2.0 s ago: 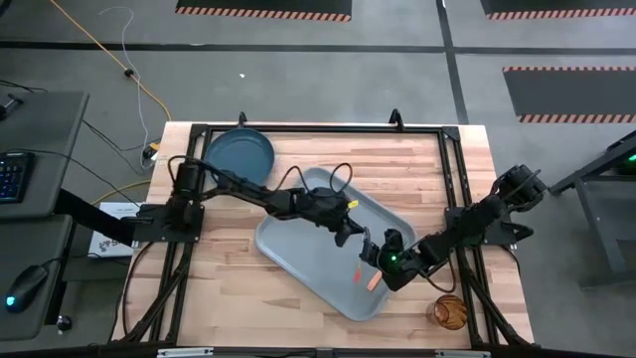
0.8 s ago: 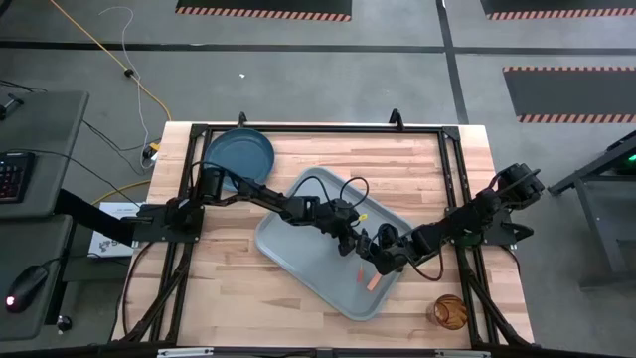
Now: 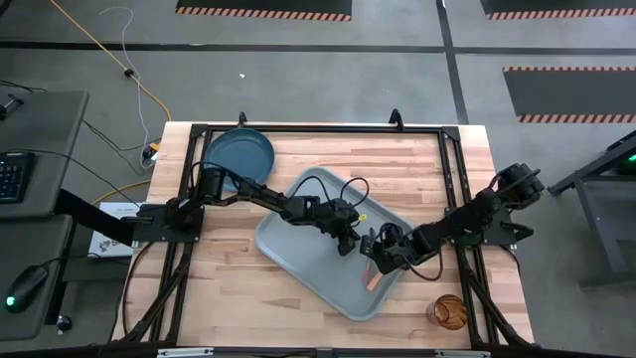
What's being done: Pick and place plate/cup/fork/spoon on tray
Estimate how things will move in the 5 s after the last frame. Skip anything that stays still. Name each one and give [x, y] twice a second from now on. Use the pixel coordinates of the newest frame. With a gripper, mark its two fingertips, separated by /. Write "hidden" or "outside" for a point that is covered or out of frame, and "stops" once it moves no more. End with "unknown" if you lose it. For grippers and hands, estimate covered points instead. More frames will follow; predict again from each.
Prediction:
robot's left gripper: [359, 239]/[359, 239] [359, 241]/[359, 241] [353, 226]/[353, 226] [330, 167]/[330, 167] [276, 150]/[276, 150] [280, 157]/[280, 157] [279, 155]/[279, 155] [256, 152]/[257, 155] [239, 186]/[247, 195] [240, 185]/[247, 195] [249, 178]/[249, 178]
robot's right gripper: [368, 256]/[368, 256] [366, 254]/[370, 256] [377, 246]/[382, 247] [372, 225]/[372, 225] [369, 227]/[369, 227] [377, 229]/[377, 229] [385, 224]/[385, 224] [385, 203]/[385, 203] stops

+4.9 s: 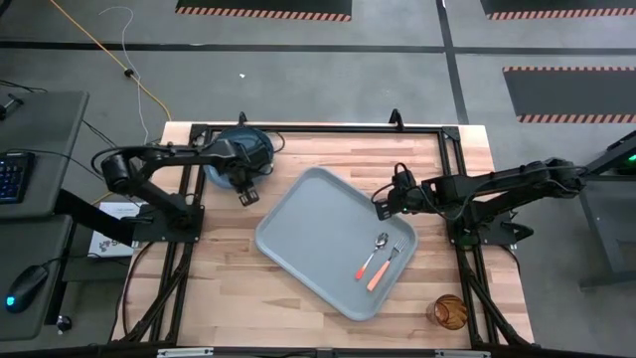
blue plate: [238, 157] [296, 147] [318, 203] [329, 227] stops
robot's left gripper: [244, 185]/[244, 186] [281, 178]/[281, 178] [298, 234]/[298, 235] [305, 250]/[305, 251] [304, 253]/[300, 261] [284, 244]/[281, 254] [305, 178]/[304, 187] [288, 173]/[287, 179] [288, 172]/[287, 179] stops
robot's right gripper: [385, 201]/[385, 201] [387, 196]/[387, 196] [405, 184]/[405, 184] [408, 181]/[408, 181] [407, 182]/[407, 182] [407, 184]/[407, 184] [398, 186]/[398, 186] [374, 193]/[376, 191] [413, 273]/[417, 268] [447, 308]/[454, 302] [450, 313]/[456, 306]

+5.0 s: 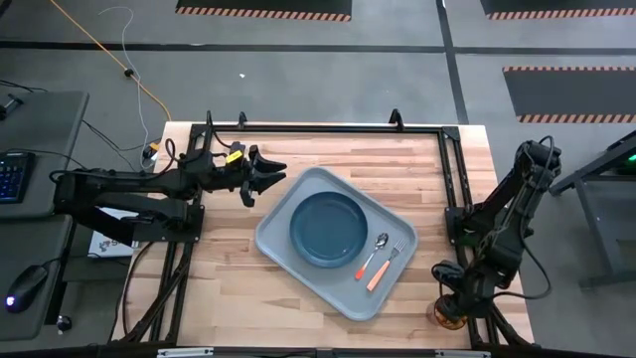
amber cup: [448, 312] [448, 312] [448, 312] [448, 313] [433, 302] [372, 239] [343, 193] [333, 177] [334, 179] [335, 182] [329, 180]
robot's left gripper: [287, 167]/[286, 174] [287, 167]/[286, 174] [287, 167]/[286, 174] [287, 167]/[286, 174] [286, 164]/[286, 171] [280, 152]/[279, 160] [276, 143]/[274, 153] stops
robot's right gripper: [450, 313]/[456, 306] [448, 300]/[454, 292] [453, 304]/[458, 295] [448, 304]/[454, 294] [439, 307]/[440, 307] [376, 213]/[376, 213] [343, 160]/[343, 160] [339, 169]/[339, 169] [341, 175]/[341, 175] [341, 174]/[341, 174] [327, 170]/[327, 170]

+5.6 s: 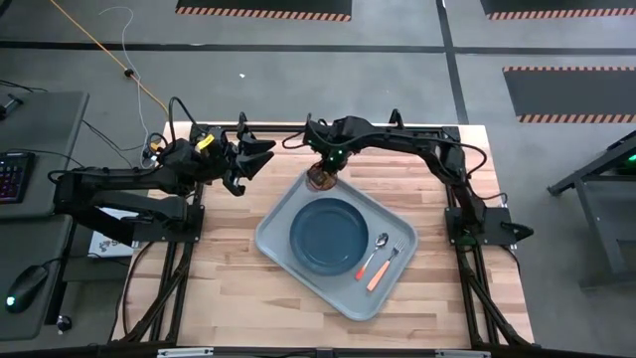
robot's right gripper: [329, 173]/[329, 173] [330, 175]/[330, 175] [330, 176]/[330, 176] [329, 176]/[329, 176] [328, 176]/[330, 175] [325, 176]/[333, 170] [330, 164]/[337, 157] [353, 165]/[359, 155] [371, 164]/[377, 153] [372, 172]/[373, 164] [373, 172]/[374, 163]

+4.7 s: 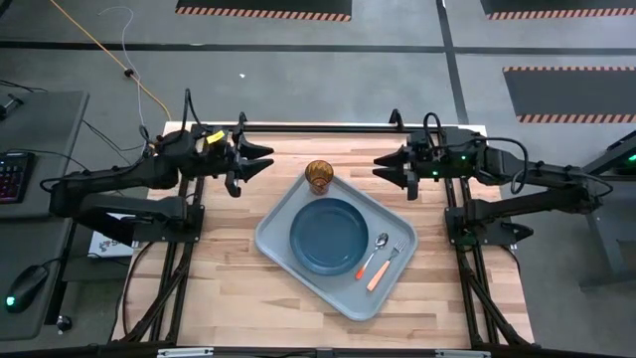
robot's left gripper: [274, 151]/[274, 160] [273, 150]/[273, 159] [273, 150]/[273, 159] [259, 154]/[259, 162] [264, 171]/[264, 171] [264, 180]/[264, 180] [260, 190]/[260, 190] [255, 193]/[255, 193] [250, 194]/[250, 194] stops
robot's right gripper: [373, 171]/[374, 162] [373, 172]/[374, 163] [373, 172]/[374, 163] [374, 176]/[375, 168] [374, 177]/[376, 168] [374, 177]/[376, 169] [374, 177]/[376, 169] [374, 177]/[376, 169] [374, 177]/[376, 169] [375, 180]/[376, 172] [378, 185]/[378, 178]

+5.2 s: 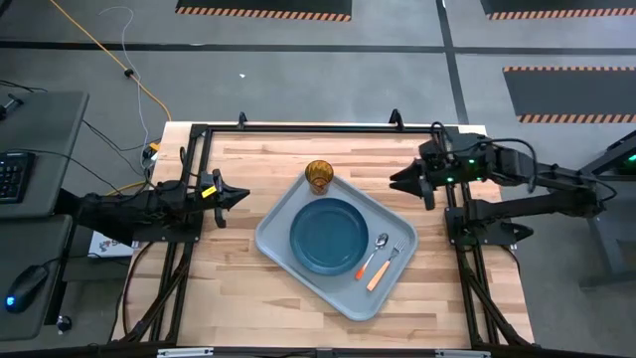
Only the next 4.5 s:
robot's right gripper: [388, 186]/[388, 179] [407, 195]/[407, 195] [408, 200]/[408, 200] [400, 210]/[400, 210] stops

